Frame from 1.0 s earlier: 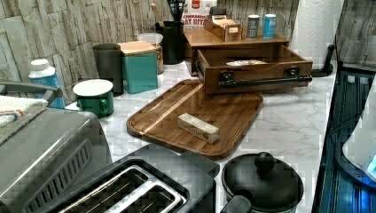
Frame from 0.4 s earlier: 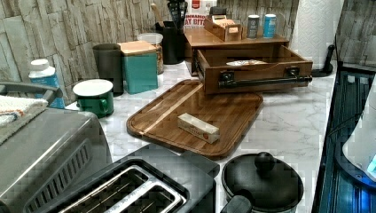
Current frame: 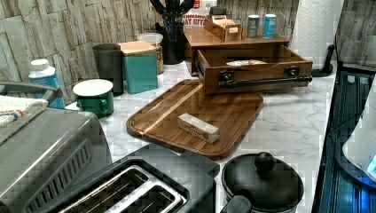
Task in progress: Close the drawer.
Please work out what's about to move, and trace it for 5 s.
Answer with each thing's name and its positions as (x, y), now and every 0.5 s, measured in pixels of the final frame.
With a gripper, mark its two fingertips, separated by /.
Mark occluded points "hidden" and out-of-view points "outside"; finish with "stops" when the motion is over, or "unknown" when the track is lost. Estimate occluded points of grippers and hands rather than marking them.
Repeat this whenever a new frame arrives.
wooden drawer with black handle: (250, 68) (250, 68) (250, 68) (250, 68) (250, 68) (250, 68) (250, 68) (248, 67) (247, 65) (241, 59) (236, 53)
black robot gripper: (172, 42)/(175, 41) (179, 56)/(181, 54) (199, 84)/(201, 82) (218, 102)/(219, 100) (238, 102)/(239, 100) (254, 95)/(255, 93) (261, 92)/(262, 89) (257, 88)/(258, 86) (254, 86)/(256, 84) (247, 78)/(248, 76) (240, 70)/(241, 68)

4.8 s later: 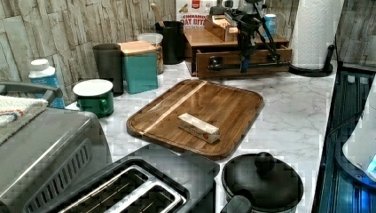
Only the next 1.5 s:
black robot gripper: (243, 73)/(244, 71) (237, 67)/(238, 65) stops

